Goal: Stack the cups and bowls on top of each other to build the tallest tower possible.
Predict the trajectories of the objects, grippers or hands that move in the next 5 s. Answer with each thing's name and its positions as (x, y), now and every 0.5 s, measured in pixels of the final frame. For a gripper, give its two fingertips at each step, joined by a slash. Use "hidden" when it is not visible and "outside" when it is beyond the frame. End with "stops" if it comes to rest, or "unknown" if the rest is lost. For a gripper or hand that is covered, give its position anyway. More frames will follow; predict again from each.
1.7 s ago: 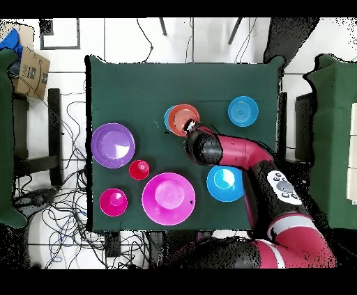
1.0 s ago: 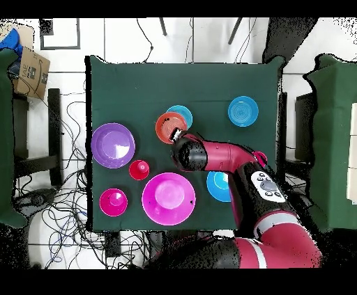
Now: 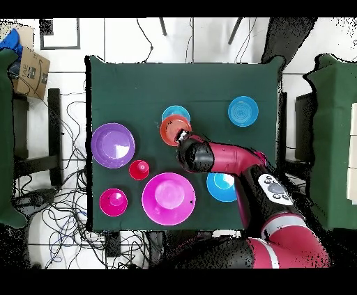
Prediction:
orange bowl: (176, 130) (178, 127) (173, 125) (162, 121) (165, 118) (173, 115) (173, 115) (177, 117) stops
gripper: (191, 135)/(191, 135) (192, 133)/(192, 133) (185, 130)/(185, 130) (175, 125)/(175, 125) (181, 122)/(181, 122) (186, 121)/(186, 121) (187, 121)/(187, 121) (184, 119)/(191, 123) (183, 118)/(192, 124) (183, 118)/(191, 123) (182, 121)/(191, 126)

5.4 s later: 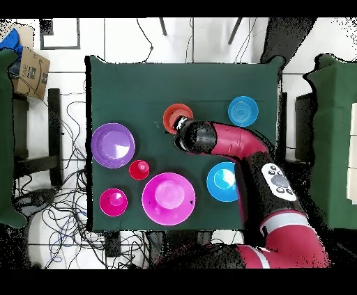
orange bowl: (178, 119) (178, 119) (178, 119) (178, 119) (178, 119) (178, 119) (178, 120) (177, 125) (177, 131) (177, 134) (176, 135)
gripper: (183, 123)/(192, 129) (184, 122)/(193, 128) (184, 122)/(193, 127) (183, 122)/(193, 127) (183, 123)/(192, 129) (180, 128)/(189, 133) (178, 132)/(187, 137) (180, 134)/(189, 139) (182, 137)/(191, 141) (183, 136)/(192, 140) (184, 135)/(193, 139)

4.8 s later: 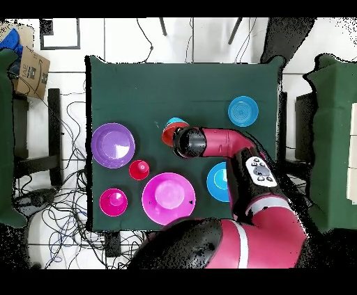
orange bowl: (176, 134) (177, 138) hidden hidden hidden (163, 137) (165, 141) (166, 145) (166, 145) hidden hidden
gripper: (184, 134)/(193, 139) (184, 136)/(194, 140) (183, 132)/(193, 136) (176, 130)/(187, 135) (172, 118)/(183, 123) (174, 115)/(184, 120) (175, 118)/(185, 123) (177, 122)/(186, 128) (165, 138)/(175, 143) (149, 145)/(160, 149) (153, 141)/(163, 143)

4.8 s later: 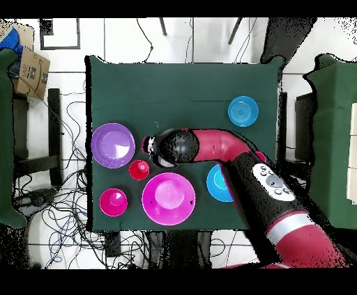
orange bowl: hidden (165, 145) (169, 148) (169, 159) (169, 160) (169, 160) (169, 160) (169, 160) hidden hidden hidden
light blue cup: hidden (171, 140) (174, 141) (178, 143) stops
gripper: (150, 145)/(161, 147) (155, 139)/(166, 142) (175, 144)/(185, 148) (193, 140)/(202, 146) (195, 136)/(204, 143) (195, 137)/(204, 144) (200, 133)/(208, 140) (191, 129)/(199, 137) (171, 130)/(179, 138) (170, 133)/(177, 141) (189, 132)/(195, 141)

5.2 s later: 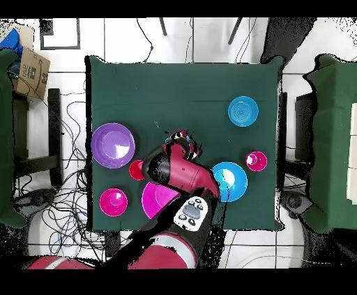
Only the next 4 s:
gripper: (192, 132)/(199, 141) (201, 133)/(207, 142) (199, 152)/(208, 158) (192, 152)/(202, 154) (169, 144)/(180, 145) (152, 149)/(164, 148) (149, 155)/(160, 152) (155, 162)/(164, 157) (170, 165)/(178, 159)

